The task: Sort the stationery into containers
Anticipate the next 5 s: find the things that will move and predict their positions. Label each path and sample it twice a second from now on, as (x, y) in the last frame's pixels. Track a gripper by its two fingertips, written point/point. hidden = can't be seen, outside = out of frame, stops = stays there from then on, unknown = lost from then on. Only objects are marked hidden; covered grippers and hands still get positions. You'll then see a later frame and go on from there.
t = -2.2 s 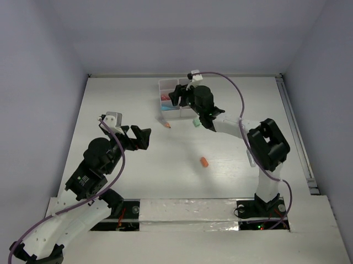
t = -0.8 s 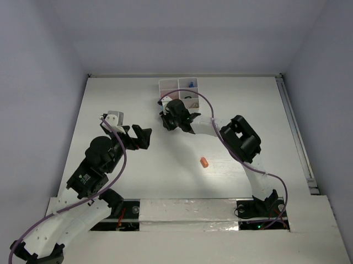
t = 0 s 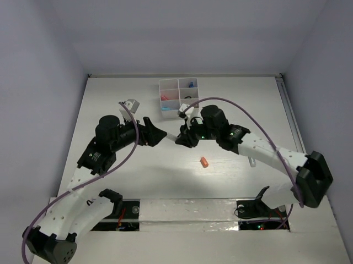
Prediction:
orange highlighter body: (174, 138) (175, 145) (172, 147) (171, 142) (168, 137) (162, 132) (156, 127) (155, 126) (158, 122) (170, 134) (168, 135)
robot's left gripper: (152, 129)/(166, 132) (162, 140)/(168, 141) (167, 142)/(170, 142) (170, 144)/(171, 144) (163, 134)/(165, 135) (153, 128)/(154, 129) (153, 127)/(153, 128) (153, 127)/(153, 128) (153, 130)/(159, 133) (157, 140)/(165, 144) (166, 144)/(168, 147)
robot's right gripper: (175, 141)/(176, 138) (177, 149)/(179, 145) (174, 151)/(175, 147) (175, 146)/(176, 142) (176, 143)/(186, 126) (164, 138)/(166, 129) (161, 129)/(159, 122) (156, 124)/(156, 123) (162, 117)/(162, 116) (173, 131)/(173, 130) (170, 132)/(170, 131)

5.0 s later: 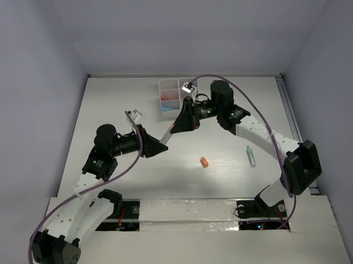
orange highlighter body: (168, 135) (166, 137) (165, 138) (165, 138) (161, 134) (147, 127) stops
orange cap: (204, 162) (204, 162) (204, 162) (204, 162) (204, 162) (204, 162) hidden hidden (208, 158) hidden (205, 154)
robot's left gripper: (165, 144)/(168, 147) (167, 148)/(168, 149) (167, 148)/(168, 149) (168, 149)/(169, 150) (164, 143)/(165, 144) (151, 136)/(153, 136) stops
robot's right gripper: (171, 131)/(170, 130) (167, 134)/(166, 133) (166, 134)/(165, 133) (165, 137)/(164, 136) (169, 140)/(172, 132) (190, 168)/(201, 165) (189, 167)/(203, 166) (195, 166)/(211, 164) (197, 163)/(213, 161) (198, 158)/(213, 156) (201, 155)/(210, 153)

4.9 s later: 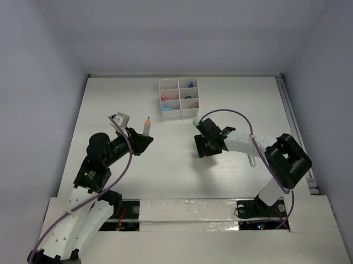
orange highlighter body: (146, 128) (146, 128) (148, 128) (149, 129) (147, 127) (144, 126) (142, 126) (141, 126) stops
orange cap: (205, 154) (206, 152) (204, 151) (181, 109) (154, 102) (146, 104) (143, 107) (141, 111) (139, 113) stops
robot's left gripper: (151, 136)/(153, 137) (151, 136)/(153, 137) (151, 137)/(153, 138) (152, 137)/(154, 138) (150, 136)/(152, 136) (147, 135)/(149, 135) (146, 134)/(148, 135) (144, 134)/(146, 134) stops
robot's right gripper: (200, 156)/(211, 153) (203, 153)/(208, 152) (202, 151)/(206, 150) (179, 111)/(183, 110) (150, 98)/(153, 98) (142, 103)/(145, 103) (141, 106)/(144, 106) (139, 110)/(142, 110) (136, 113)/(139, 112) (134, 116)/(137, 116) (137, 118)/(140, 117)

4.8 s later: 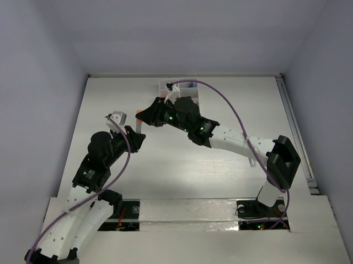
orange highlighter body: (138, 125) (140, 125) (143, 125) (153, 119) (167, 107) (175, 98) (174, 102) (174, 105) (173, 109) stops
orange cap: (139, 116) (141, 116) (145, 115) (155, 109) (169, 96) (175, 87) (174, 93) (172, 99) (170, 105) stops
green highlighter body: (251, 156) (251, 156) (251, 156) (251, 156) (251, 156) hidden hidden hidden (251, 156) (251, 156) (244, 154)
robot's left gripper: (141, 133)/(144, 134) (143, 133)/(145, 133) (144, 132)/(146, 132) (148, 130)/(153, 131) (147, 136)/(163, 142) (137, 130)/(154, 135) (137, 130)/(154, 136) (137, 131)/(155, 137) (138, 133)/(154, 144) stops
robot's right gripper: (136, 117)/(139, 116) (139, 117)/(142, 117) (141, 117)/(143, 117) (151, 114)/(153, 114) (171, 87)/(174, 88) (174, 86)/(178, 85) (172, 92)/(181, 91) (191, 88)/(205, 88) (246, 130)/(262, 138) (240, 150)/(255, 156) (239, 153)/(243, 154)

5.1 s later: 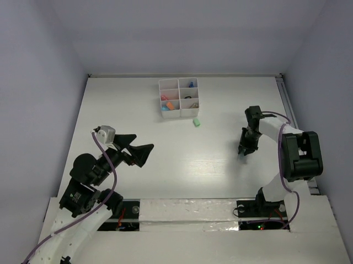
green highlighter body: (243, 154) (195, 136) (162, 129) (151, 130) stops
green cap: (196, 122) hidden hidden hidden hidden hidden hidden (197, 122) (198, 122) (197, 124) (177, 121)
robot's left gripper: (136, 134)/(153, 144) (153, 139)/(167, 146) (153, 140)/(165, 144) (148, 138)/(158, 140) (151, 138)/(155, 139) (154, 140)/(156, 141) stops
robot's right gripper: (239, 153)/(243, 154) (194, 139)/(198, 139) (156, 128)/(159, 127) (149, 131)/(152, 130) (146, 134)/(148, 134) (151, 134)/(155, 134) (187, 121)/(195, 121) (194, 121)/(206, 119) (194, 121)/(202, 119) (195, 121)/(199, 120) (171, 109)/(175, 109)

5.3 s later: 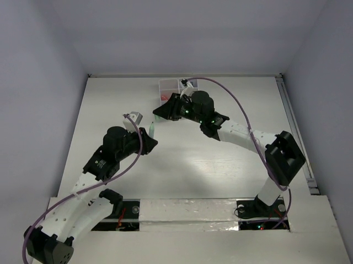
green highlighter body: (151, 131) (152, 131) (152, 131) (152, 131) (149, 130) (148, 129) (147, 129) (145, 129) (145, 128) (145, 124) (146, 124)
green cap: (157, 116) (152, 116) (149, 117) (149, 116) (150, 115) (149, 115) (148, 117) stops
robot's left gripper: (154, 140)/(157, 141) (155, 141)/(157, 141) (153, 140)/(156, 140) (155, 140)/(157, 141) (153, 139)/(155, 139) (150, 137)/(153, 138) (150, 138)/(153, 138) (148, 138)/(150, 138) (147, 136)/(149, 137) (148, 133)/(151, 133) (148, 130)/(150, 131)
robot's right gripper: (154, 110)/(157, 110) (150, 111)/(153, 111) (144, 116)/(147, 115) (145, 111)/(149, 110) (148, 109)/(151, 109) (146, 110)/(150, 110) (146, 111)/(149, 110) (142, 113)/(145, 112) stops

